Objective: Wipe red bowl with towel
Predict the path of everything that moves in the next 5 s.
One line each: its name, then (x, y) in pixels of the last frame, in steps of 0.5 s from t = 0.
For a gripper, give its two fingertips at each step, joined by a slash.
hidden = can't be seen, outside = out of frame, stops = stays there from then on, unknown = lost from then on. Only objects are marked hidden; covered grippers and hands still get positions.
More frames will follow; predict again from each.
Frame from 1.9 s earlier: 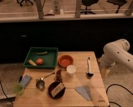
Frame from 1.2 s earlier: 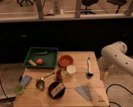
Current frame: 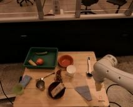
robot's right gripper: (98, 91)/(92, 75) (97, 95)/(90, 79) (96, 97)/(88, 81) (94, 99)/(86, 83) (93, 101)/(86, 85) (93, 101)/(85, 86) stops

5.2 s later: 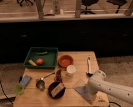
gray-blue triangular folded towel: (85, 92) (85, 92) (85, 92) (85, 92) (85, 92) (85, 92) (85, 92) (85, 92) (85, 92) (84, 94) (84, 95)
robot's right gripper: (93, 101)/(86, 86) (93, 101)/(86, 86) (93, 101)/(86, 86) (93, 102)/(86, 87) (93, 102)/(86, 87) (93, 102)/(87, 87) (93, 102)/(87, 87) (93, 102)/(87, 87) (93, 102)/(87, 87) (91, 100)/(85, 89) (88, 96)/(87, 93)

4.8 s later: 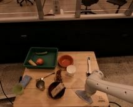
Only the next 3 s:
gray-blue triangular folded towel: (84, 96) (84, 93) (83, 91) (82, 88) (82, 85) (81, 82) (81, 79)
robot's right gripper: (89, 98)/(86, 91) (88, 94)/(87, 93) (90, 91)/(89, 90) (90, 88)/(90, 87) (89, 84)/(88, 83) (87, 81)/(87, 80) (84, 78)/(84, 77)

